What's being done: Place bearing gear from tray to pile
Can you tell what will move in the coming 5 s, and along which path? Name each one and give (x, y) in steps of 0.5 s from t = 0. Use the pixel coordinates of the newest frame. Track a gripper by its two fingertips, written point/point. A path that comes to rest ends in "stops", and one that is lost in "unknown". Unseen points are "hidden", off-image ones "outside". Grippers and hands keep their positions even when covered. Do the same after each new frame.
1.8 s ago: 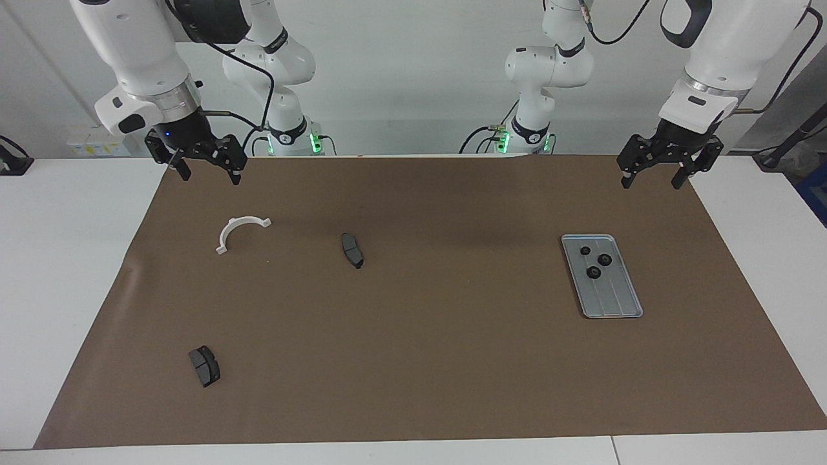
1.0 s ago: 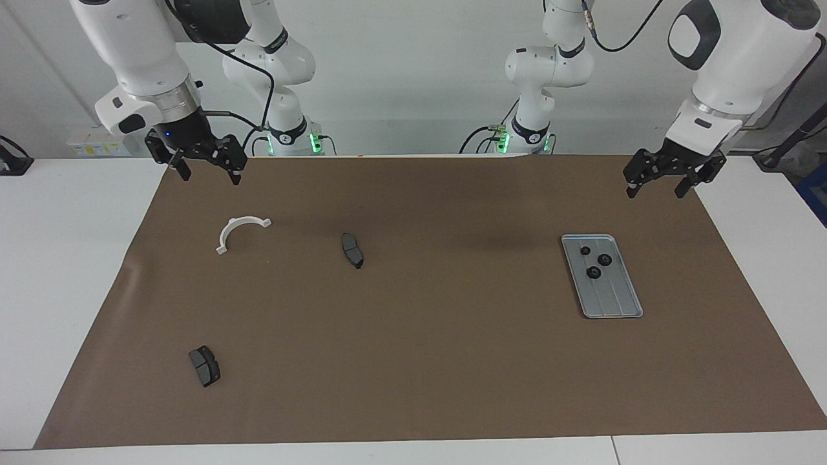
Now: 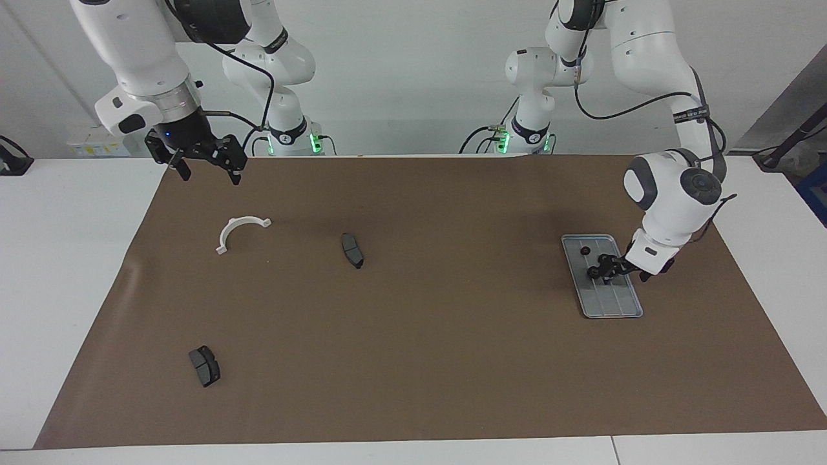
black bearing gear: (593, 273) (593, 273) (593, 273) (593, 273) (593, 273) (591, 273) (553, 269) (470, 257) (432, 255) (423, 261) (423, 261)
robot's left gripper: (609, 283)/(644, 280) (592, 283)/(621, 281) (591, 282)/(616, 280) (589, 280)/(609, 279) (590, 279)/(605, 279) (594, 279)/(607, 279) (557, 278)/(570, 276) (466, 261)/(478, 257) (431, 263)/(443, 260) (411, 259)/(436, 255) (455, 267)/(487, 258)
robot's right gripper: (188, 176)/(234, 181) (188, 176)/(234, 181) (188, 176)/(234, 181) (188, 176)/(234, 181) (188, 176)/(234, 181) (188, 176)/(234, 181) (188, 176)/(234, 181) (188, 176)/(234, 181) (189, 177)/(236, 181) (195, 183)/(241, 186) (238, 204)/(283, 207)

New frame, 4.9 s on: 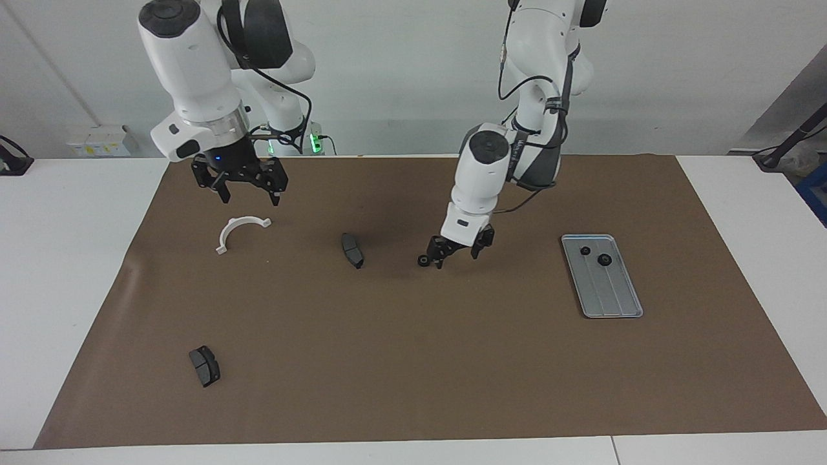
black bearing gear: (423, 261) (423, 261) (423, 261) (423, 261) (423, 261) (423, 261) (422, 261) (380, 268) (324, 278) (263, 282) (243, 279)
small black bearing gear: (585, 251) (585, 251) (585, 251) (585, 251) (585, 251) (585, 251) (585, 251) (585, 251) (585, 251) (588, 253) (568, 257)
robot's left gripper: (441, 267)/(474, 258) (553, 244)/(587, 238) (573, 237)/(601, 232) (573, 245)/(597, 241) (577, 250)/(598, 246) (577, 254)/(595, 250) (580, 255)/(594, 252) (582, 254)/(593, 252) (584, 254)/(592, 253) (587, 257)/(595, 255) (568, 261)/(576, 259)
robot's right gripper: (229, 200)/(275, 203) (306, 234)/(348, 233) (368, 253)/(406, 251) (403, 263)/(438, 261) (409, 258)/(442, 256) (413, 262)/(439, 261) (419, 262)/(431, 262) (372, 269)/(386, 269) (313, 282)/(327, 282) (257, 283)/(271, 282) (236, 281)/(250, 280)

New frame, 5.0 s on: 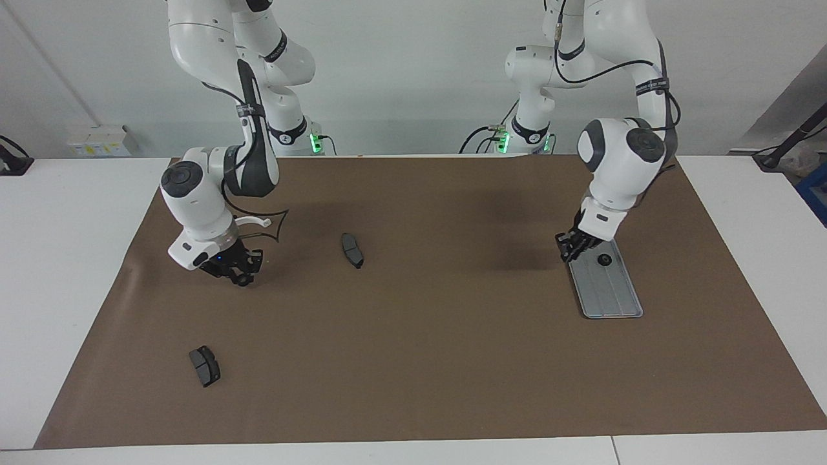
small black bearing gear: (567, 257) (485, 241) (458, 247) (442, 258) (439, 260) (439, 260) (439, 260) (439, 260) (439, 260) (439, 260) (407, 279)
robot's left gripper: (566, 261)/(574, 259) (479, 245)/(487, 242) (436, 253)/(444, 250) (429, 261)/(447, 254) (481, 265)/(501, 256) (583, 256)/(603, 250) (597, 257)/(617, 252) (602, 260)/(622, 257) (600, 264)/(618, 260) (599, 263)/(614, 261) (601, 264)/(612, 262)
robot's right gripper: (235, 282)/(249, 280) (231, 283)/(251, 281) (222, 280)/(261, 275) (234, 270)/(275, 266) (303, 257)/(343, 255) (373, 250)/(411, 246) (409, 256)/(441, 253) (430, 259)/(454, 256) (432, 262)/(451, 260) (434, 265)/(449, 263) (428, 271)/(436, 270)

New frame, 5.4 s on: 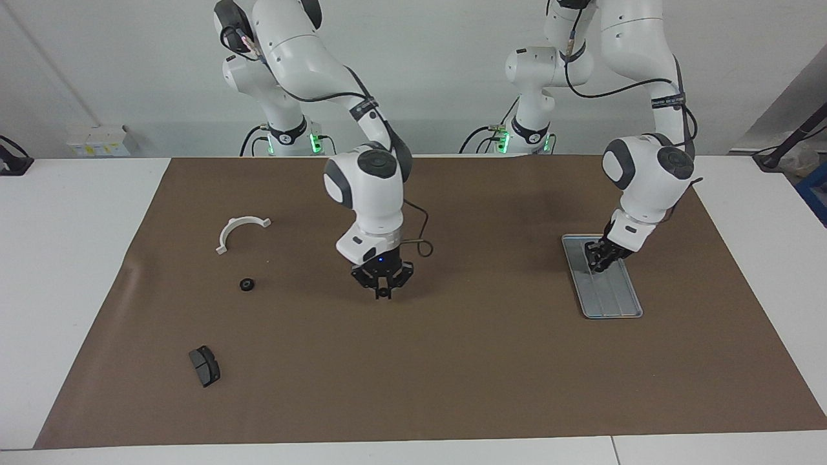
small black bearing gear: (382, 293) (310, 322) (290, 332) stops
black bearing gear: (597, 265) (522, 262) (462, 251) (457, 256) stops
robot's left gripper: (594, 270)/(605, 268) (517, 267)/(528, 264) (456, 256)/(468, 253) (445, 263)/(468, 257) (501, 273)/(525, 265) (588, 259)/(614, 256) (622, 224)/(652, 223) (641, 186)/(684, 183) stops
robot's right gripper: (374, 299)/(384, 299) (302, 328)/(312, 328) (282, 334)/(292, 335) (274, 331)/(307, 333) (303, 299)/(344, 300) (366, 275)/(406, 273) (419, 256)/(455, 254) (430, 265)/(462, 263) (445, 262)/(470, 259) (446, 263)/(467, 260) (447, 265)/(463, 263)

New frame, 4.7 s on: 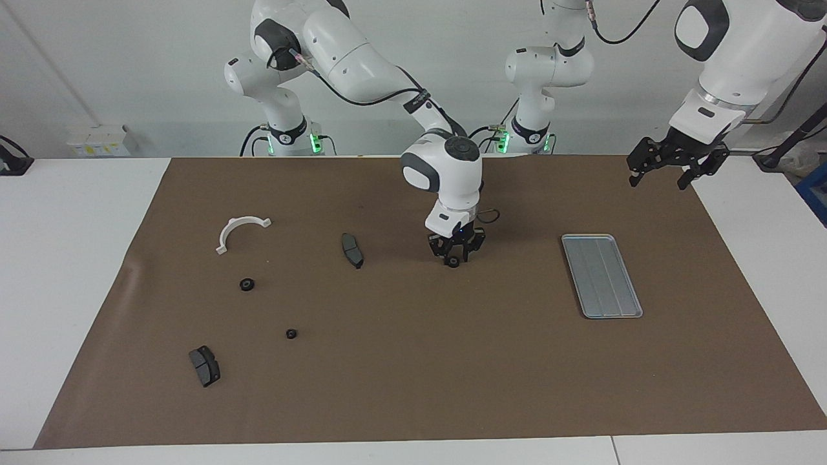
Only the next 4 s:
black bearing gear: (454, 261) (454, 261) (425, 273) (348, 271) (301, 266) (289, 264) stops
robot's right gripper: (446, 263)/(465, 261) (448, 266)/(461, 265) (426, 277)/(439, 277) (332, 272)/(347, 272) (290, 270)/(304, 269) (278, 264)/(294, 262) (263, 262)/(300, 258) (220, 237)/(265, 236) (190, 196)/(239, 198)

